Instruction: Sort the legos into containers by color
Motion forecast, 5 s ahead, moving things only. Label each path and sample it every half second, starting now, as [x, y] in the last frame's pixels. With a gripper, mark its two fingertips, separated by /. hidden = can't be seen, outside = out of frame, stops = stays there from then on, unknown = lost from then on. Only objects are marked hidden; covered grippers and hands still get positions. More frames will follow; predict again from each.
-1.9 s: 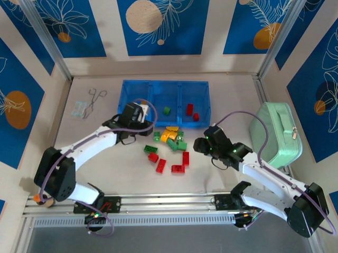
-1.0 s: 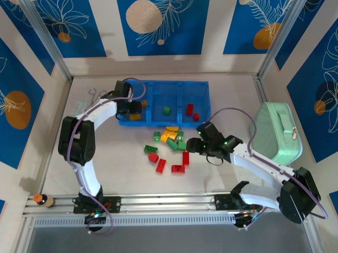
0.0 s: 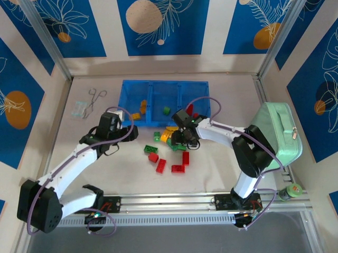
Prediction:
small green brick: [182, 147] hidden hidden hidden hidden [160, 113] [163, 116] [165, 118] stops
small green brick: [166, 111] [166, 111] [166, 111] [167, 110] [170, 109] [172, 108] stops
robot's left gripper: [122, 132]/[135, 130] [122, 137]/[134, 136] [122, 139]/[134, 137] [128, 143]/[140, 143] [129, 148]/[142, 148] [133, 149]/[145, 150] [140, 150]/[154, 152] [143, 148]/[157, 151] [146, 148]/[158, 152] [149, 138]/[159, 141] [158, 108]/[168, 111]
robot's right gripper: [176, 143]/[189, 143] [181, 145]/[191, 145] [184, 146]/[191, 147] [170, 117]/[178, 117] [163, 110]/[170, 109] [160, 105]/[171, 104] [168, 107]/[181, 107] [177, 119]/[190, 120] [179, 123]/[192, 124] [185, 133]/[198, 135] [191, 136]/[203, 139]

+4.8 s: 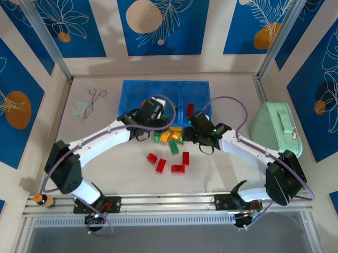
long green brick: [174, 147] [174, 147] [174, 147] [174, 147] [173, 146] [168, 130] [163, 111] hidden [161, 104] stops
robot's left gripper: [154, 119]/[165, 123] [157, 102]/[169, 105] [149, 96]/[165, 100] [132, 127]/[148, 130] [124, 145]/[140, 146] [126, 145]/[141, 146] [126, 146]/[141, 147] [130, 147]/[145, 148] [143, 136]/[157, 138] [147, 133]/[160, 134] [148, 133]/[161, 134]
robot's right gripper: [187, 135]/[200, 137] [191, 138]/[204, 140] [185, 140]/[198, 140] [170, 142]/[182, 140] [173, 147]/[179, 146] [165, 124]/[170, 123] [161, 104]/[170, 103] [164, 104]/[177, 101] [184, 119]/[198, 119] [194, 126]/[208, 127] [195, 130]/[208, 131]

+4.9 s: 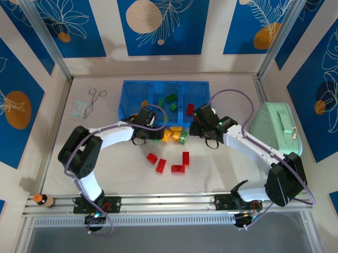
small green brick: [157, 137] [157, 138] hidden hidden hidden [165, 112] [165, 110] stops
robot's left gripper: [148, 134]/[160, 134] [152, 134]/[162, 135] [152, 137]/[159, 137] [156, 125]/[161, 126] [161, 112]/[166, 113] [157, 107]/[171, 109] [144, 134]/[158, 137] [129, 150]/[142, 150] [114, 158]/[126, 156] stops
robot's right gripper: [195, 130]/[208, 131] [195, 129]/[208, 131] [195, 130]/[209, 132] [197, 132]/[210, 135] [200, 142]/[213, 145] [198, 144]/[211, 147] [189, 146]/[202, 146] [150, 153]/[160, 146] [145, 161]/[155, 152] [149, 161]/[154, 156] [151, 154]/[156, 150]

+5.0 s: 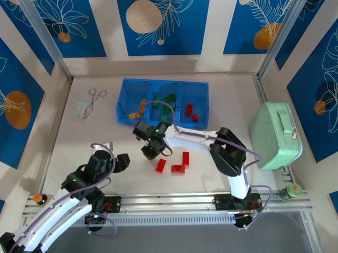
small red brick: hidden hidden [186, 117] [190, 119] stops
long red brick: [161, 166] [161, 166] [161, 166] [161, 166] [161, 166] hidden [187, 110] [194, 111] [197, 111] stops
small red brick: [195, 118] [195, 118] [196, 118] [196, 113] [196, 110] stops
robot's left gripper: [114, 159]/[127, 156] [120, 155]/[132, 153] [137, 158]/[149, 159] [152, 159]/[163, 162] [158, 163]/[168, 165] [169, 151]/[173, 153] [187, 104]/[192, 106] [184, 97]/[197, 103] [179, 111]/[192, 119] [173, 156]/[182, 169] [174, 161]/[181, 175]
robot's right gripper: [151, 154]/[156, 150] [176, 118]/[182, 115] [190, 105]/[202, 104] [191, 114]/[205, 113] [198, 128]/[212, 128] [202, 134]/[215, 135] [208, 138]/[222, 141] [211, 139]/[224, 142] [210, 139]/[223, 142] [206, 141]/[219, 143] [205, 141]/[218, 143]

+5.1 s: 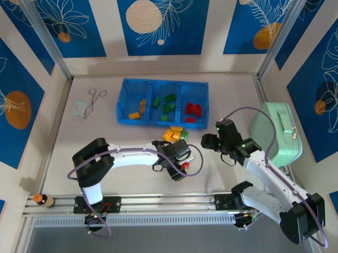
long red brick: [180, 168] [181, 167] [193, 123] [194, 112] [194, 109] [194, 107] [194, 106] [194, 106] [194, 106] hidden hidden
long red brick: [186, 159] hidden [186, 154] [186, 154] [186, 154] [186, 154] [186, 154] [186, 147] [190, 125] [191, 110] [187, 111]
robot's left gripper: [174, 162]/[181, 175] [175, 166]/[177, 171] [186, 130]/[190, 134] [191, 109]/[196, 111] [184, 99]/[196, 105] [168, 91]/[183, 98] [143, 114]/[159, 119] [122, 125]/[139, 127] [121, 140]/[137, 141] [124, 147]/[138, 147] [134, 146]/[148, 147]
robot's right gripper: [206, 141]/[219, 143] [207, 142]/[220, 144] [209, 143]/[222, 146] [210, 145]/[222, 148] [208, 148]/[221, 151] [195, 150]/[209, 152] [183, 151]/[196, 152] [183, 150]/[189, 150] [190, 121]/[195, 122] [190, 104]/[203, 106] [191, 118]/[204, 120]

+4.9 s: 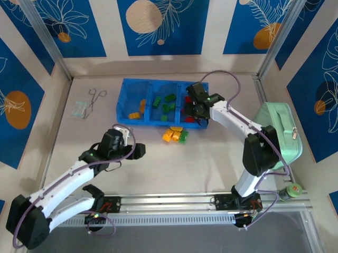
long yellow brick: [168, 135] [168, 135] hidden hidden hidden [148, 123] hidden [137, 113] [139, 113] stops
robot's left gripper: [130, 147]/[144, 148] [148, 138]/[161, 141] [159, 133]/[169, 136] [164, 134]/[171, 137] [165, 136]/[170, 138] [149, 130]/[154, 131] [130, 116]/[135, 116] [128, 107]/[139, 107] [125, 114]/[138, 114] [116, 123]/[130, 121] [112, 139]/[126, 137]
robot's right gripper: [189, 112]/[202, 114] [196, 131]/[209, 134] [202, 138]/[215, 142] [204, 139]/[216, 143] [205, 140]/[217, 144] [205, 142]/[217, 146] [199, 145]/[211, 148] [199, 145]/[211, 148] [195, 143]/[207, 146] [177, 135]/[190, 135] [170, 135]/[182, 134]

